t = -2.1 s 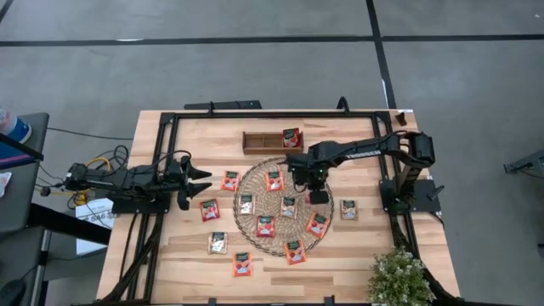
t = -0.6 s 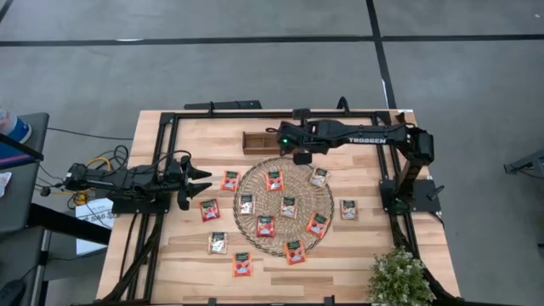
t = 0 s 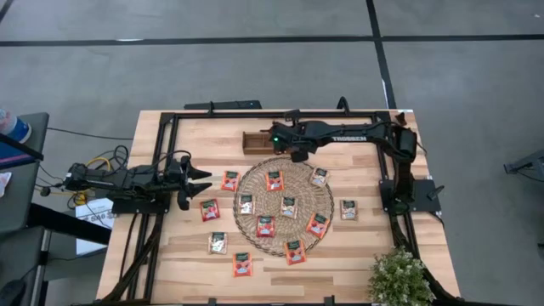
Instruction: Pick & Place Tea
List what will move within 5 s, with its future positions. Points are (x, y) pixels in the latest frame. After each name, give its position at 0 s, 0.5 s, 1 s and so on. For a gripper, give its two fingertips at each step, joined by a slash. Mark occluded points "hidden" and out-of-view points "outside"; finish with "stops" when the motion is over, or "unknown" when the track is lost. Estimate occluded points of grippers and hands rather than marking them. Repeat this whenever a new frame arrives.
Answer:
robot's left gripper: (212, 175)/(212, 184) (212, 175)/(212, 184) (212, 175)/(212, 184) (212, 175)/(212, 184) (212, 175)/(212, 184) (212, 175)/(212, 184) (212, 175)/(212, 184) (212, 175)/(212, 184) (207, 180)/(202, 189) (215, 190)/(214, 199) (225, 196)/(226, 206)
robot's right gripper: (291, 132)/(291, 132) (291, 134)/(291, 134) (292, 136)/(292, 136) (294, 135)/(294, 135) (294, 137)/(294, 135) (299, 136)/(298, 128) (304, 135)/(304, 126) (332, 157)/(333, 147) (341, 167)/(345, 159) (346, 167)/(348, 162) (356, 160)/(357, 154)

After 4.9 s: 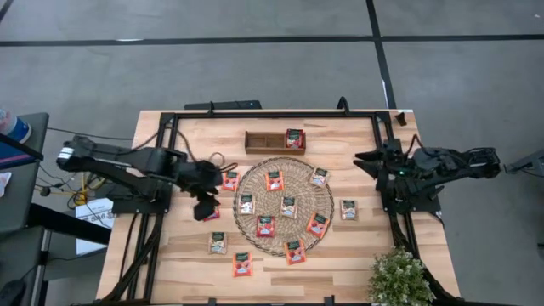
robot's left gripper: (221, 194)/(222, 204) (229, 199)/(230, 209) (220, 194)/(222, 204) (211, 190)/(215, 199) (211, 189)/(214, 199) (204, 187)/(209, 195) (204, 193)/(208, 202) (203, 198)/(206, 206) (207, 195)/(208, 204) (206, 197)/(208, 206) (210, 199)/(211, 208)
robot's right gripper: (353, 162)/(355, 156) (361, 158)/(362, 153) (342, 166)/(343, 160) (341, 175)/(341, 168) (354, 166)/(353, 159) (351, 170)/(349, 165) stops

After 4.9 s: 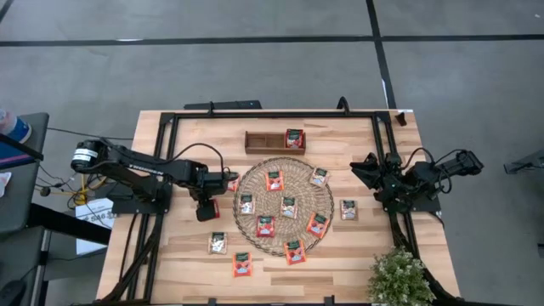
red tea bag: (209, 210) (209, 210) (209, 209) (208, 208) (209, 207) (214, 199) (249, 172) (273, 171) (281, 168) stops
robot's left gripper: (209, 199)/(211, 208) (210, 196)/(211, 205) (209, 198)/(210, 207) (208, 201)/(209, 209) (208, 202)/(208, 204) (213, 187)/(213, 187) (252, 160)/(252, 160) (275, 162)/(275, 162) (280, 157)/(280, 157) stops
robot's right gripper: (352, 170)/(350, 165) (352, 170)/(350, 165) (352, 170)/(350, 165) (352, 170)/(350, 165) (352, 169)/(350, 165) (351, 170)/(349, 166) (345, 171)/(343, 167) (323, 168)/(324, 161) (299, 162)/(301, 154) (282, 164)/(284, 156) (280, 163)/(282, 157)

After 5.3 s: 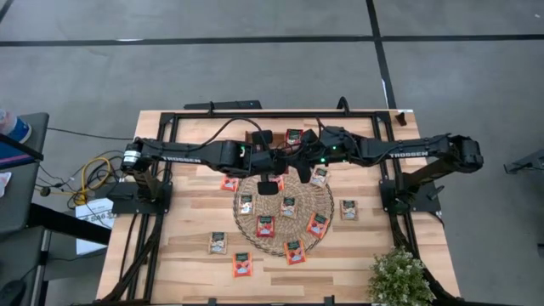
red tea bag: (280, 168) (280, 168) (280, 167) (283, 163) (285, 148) (289, 120) (289, 130) (291, 133) (293, 137) stops
robot's left gripper: (279, 160)/(279, 160) (279, 162)/(279, 162) (278, 160)/(279, 160) (278, 158)/(279, 163) (254, 150)/(257, 163) (236, 156)/(239, 169) (228, 162)/(232, 174) (221, 164)/(224, 173) stops
robot's right gripper: (281, 160)/(282, 157) (281, 159)/(281, 159) (282, 156)/(282, 156) (282, 154)/(282, 154) (285, 141)/(285, 141) (293, 116)/(293, 116) (291, 128)/(291, 128) (293, 129)/(293, 129) stops

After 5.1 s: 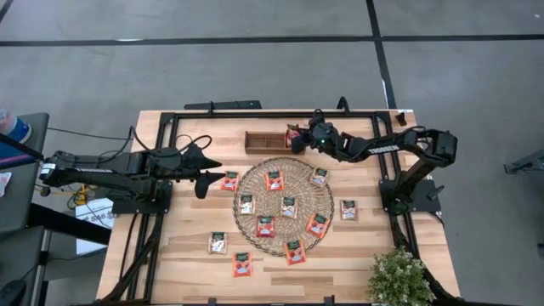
robot's left gripper: (223, 165)/(226, 174) (224, 165)/(226, 175) (224, 165)/(226, 175) (224, 165)/(226, 175) (224, 165)/(226, 175) (224, 165)/(226, 175) (225, 166)/(227, 176) (234, 173)/(236, 183) (236, 174)/(238, 184) stops
robot's right gripper: (297, 129)/(297, 129) (292, 136)/(292, 136) (294, 135)/(294, 135) (294, 135)/(295, 135) (293, 135)/(296, 134) (293, 132)/(296, 130) (288, 141)/(288, 140) (289, 141)/(289, 141) (292, 138)/(292, 138) (288, 139)/(288, 139) (297, 150)/(297, 150)

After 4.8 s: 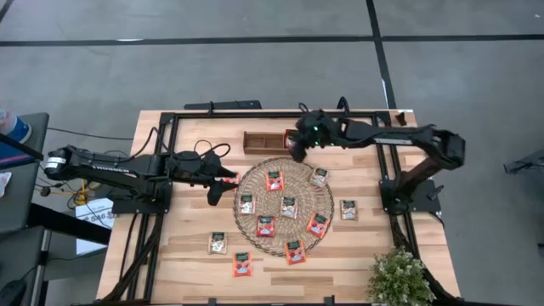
robot's left gripper: (237, 175)/(239, 185) (237, 180)/(239, 189) (248, 187)/(248, 197) (262, 196)/(263, 207) (263, 221)/(264, 231) (267, 207)/(269, 218) (267, 212)/(267, 224) stops
robot's right gripper: (290, 139)/(290, 139) (319, 151)/(319, 151) (349, 156)/(349, 156) (351, 161)/(351, 161) stops

